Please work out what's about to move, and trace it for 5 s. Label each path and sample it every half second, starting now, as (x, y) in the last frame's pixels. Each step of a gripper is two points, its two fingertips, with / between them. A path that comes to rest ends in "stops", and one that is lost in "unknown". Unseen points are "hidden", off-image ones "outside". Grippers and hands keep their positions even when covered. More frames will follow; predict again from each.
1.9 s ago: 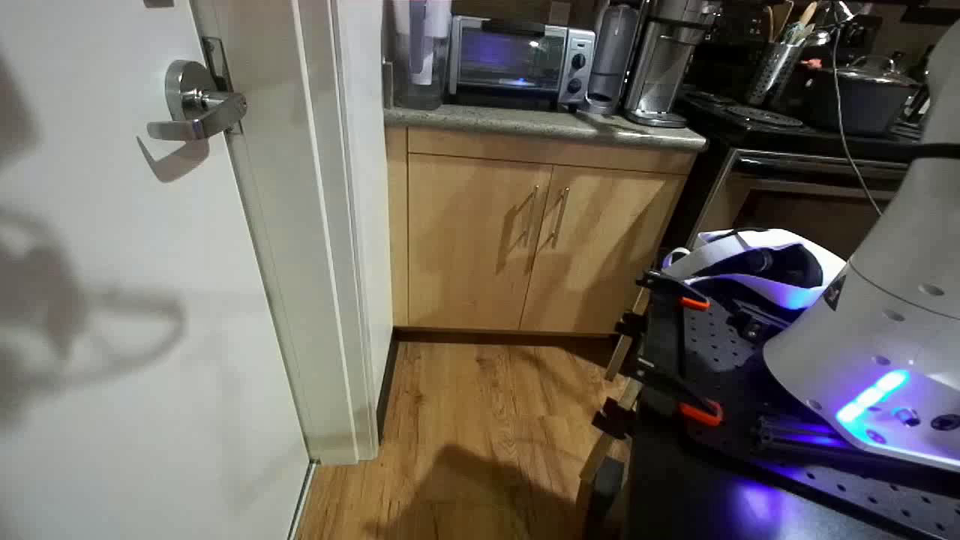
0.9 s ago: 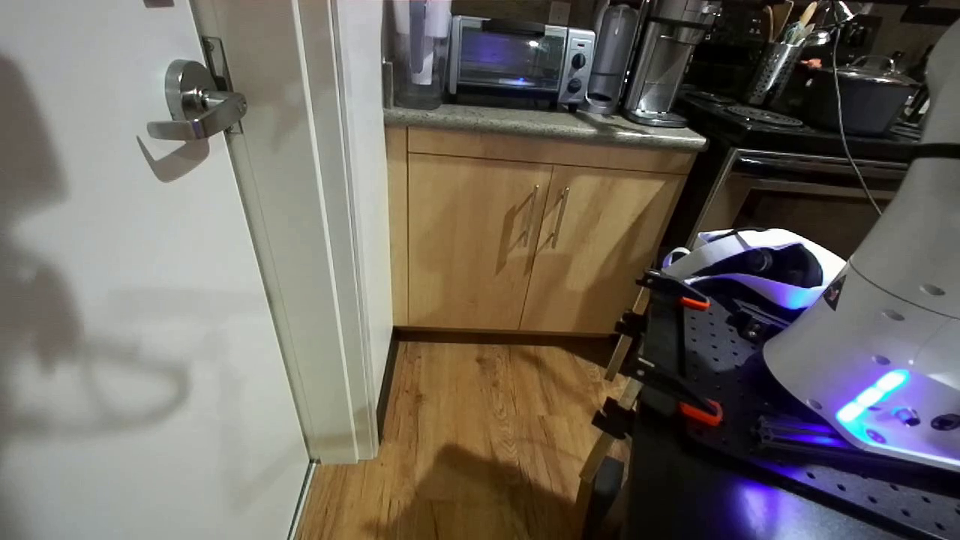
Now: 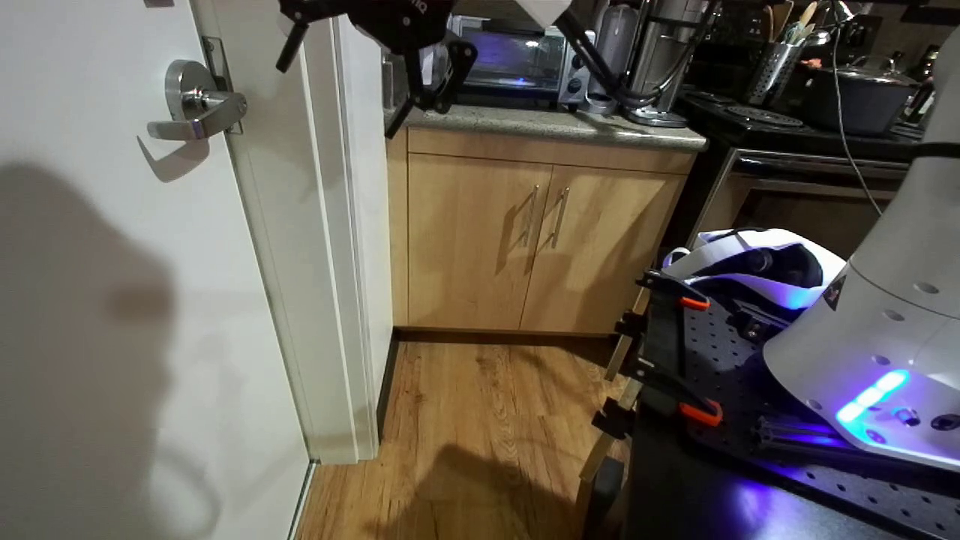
gripper: (384, 130)/(289, 70) (396, 145)/(313, 88) (397, 117)/(323, 59) (373, 40)/outside outside outside (266, 5)/outside (236, 1)/outside (235, 39)/(234, 39) (214, 47)/(213, 46) (208, 46)/(207, 46)

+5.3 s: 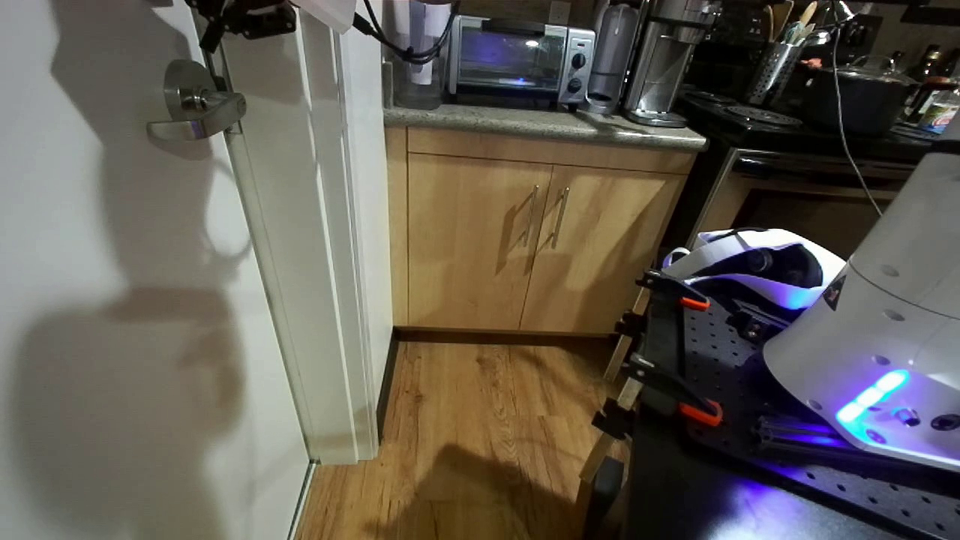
gripper: (206, 46)/(205, 45) (207, 54)/(206, 53) (247, 74)/(246, 74) (257, 86)/(256, 86) (255, 94)/(254, 94) (253, 98)/(253, 98) (241, 94)/(240, 94) (227, 86)/(226, 86) (239, 82)/(238, 82) (258, 93)/(257, 92) (259, 104)/(258, 104)

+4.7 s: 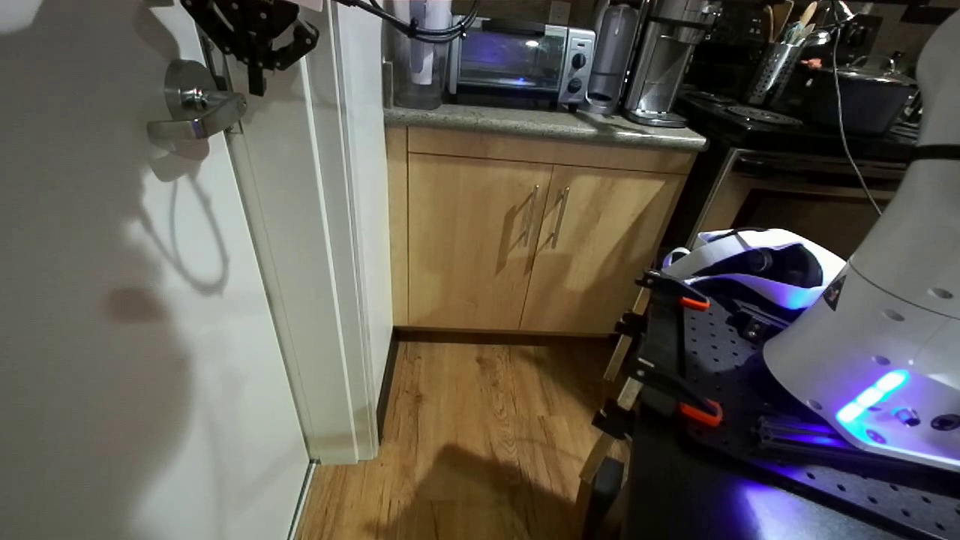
white door with lever handle: (134, 289) (134, 289) (131, 291) (130, 292) (128, 293) (126, 296) (119, 299) stops
gripper: (258, 93)/(257, 92) (253, 117)/(253, 117) (237, 124)/(236, 123) (232, 126)/(231, 126) (227, 124)/(227, 124) (217, 123)/(216, 122) (193, 108)/(192, 107) (144, 67)/(143, 67) (137, 72)/(136, 71) (210, 107)/(209, 107) (233, 116)/(232, 116)

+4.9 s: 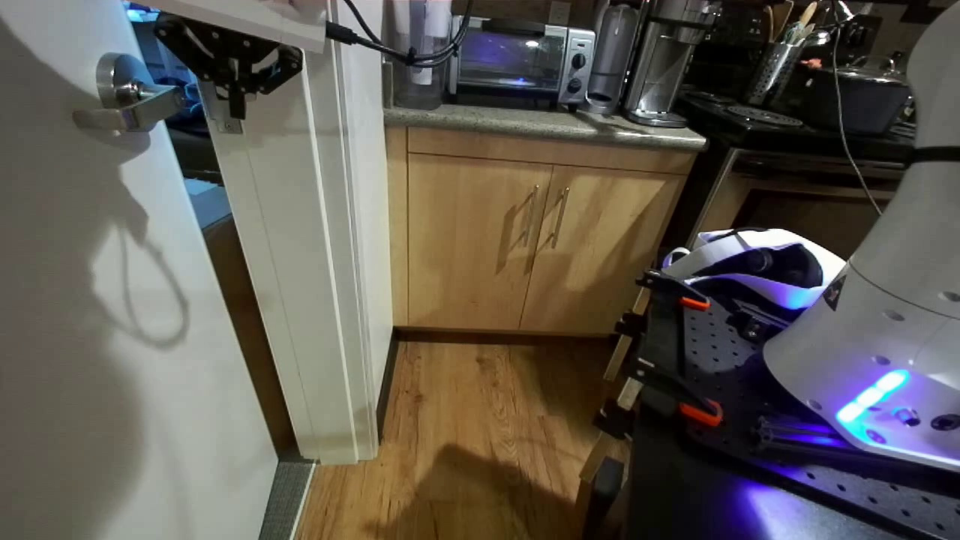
gripper: (238, 114)/(237, 114) (207, 121)/(206, 121) (201, 122)/(200, 122) (184, 118)/(183, 118) (168, 120)/(167, 120) (158, 115)/(157, 115) (130, 84)/(129, 84) (111, 73)/(110, 73) (129, 87)/(129, 87) (151, 107)/(150, 107) (136, 118)/(136, 117)

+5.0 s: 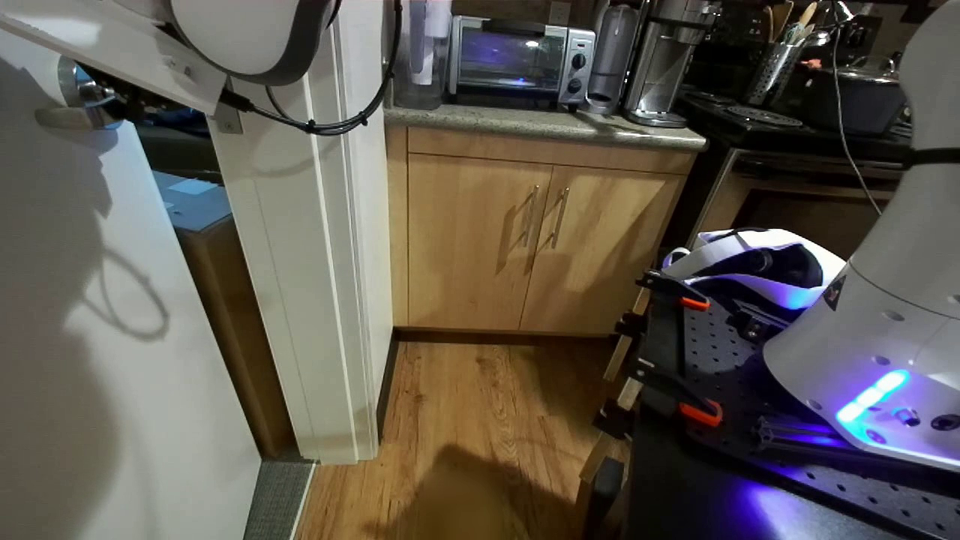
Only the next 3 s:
white door with lever handle: (102, 312) (95, 319) (89, 326) stops
gripper: (136, 118)/(136, 117) (115, 112)/(114, 111) (85, 94)/(84, 94) (48, 74)/(47, 74) (75, 49)/(74, 49) (155, 10)/(154, 9) (207, 83)/(206, 83)

